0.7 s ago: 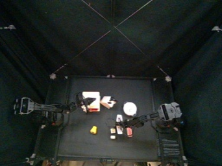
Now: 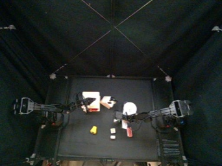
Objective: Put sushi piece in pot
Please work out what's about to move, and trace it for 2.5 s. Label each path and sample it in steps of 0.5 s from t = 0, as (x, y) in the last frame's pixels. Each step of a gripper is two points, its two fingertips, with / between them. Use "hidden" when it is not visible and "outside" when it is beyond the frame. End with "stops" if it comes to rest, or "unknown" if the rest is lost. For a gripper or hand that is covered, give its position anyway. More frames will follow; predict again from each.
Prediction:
sushi piece: (116, 121) (122, 114) (126, 112) stops
right gripper: (116, 122)/(116, 119) (122, 115)/(123, 111) (125, 110)/(128, 107) stops

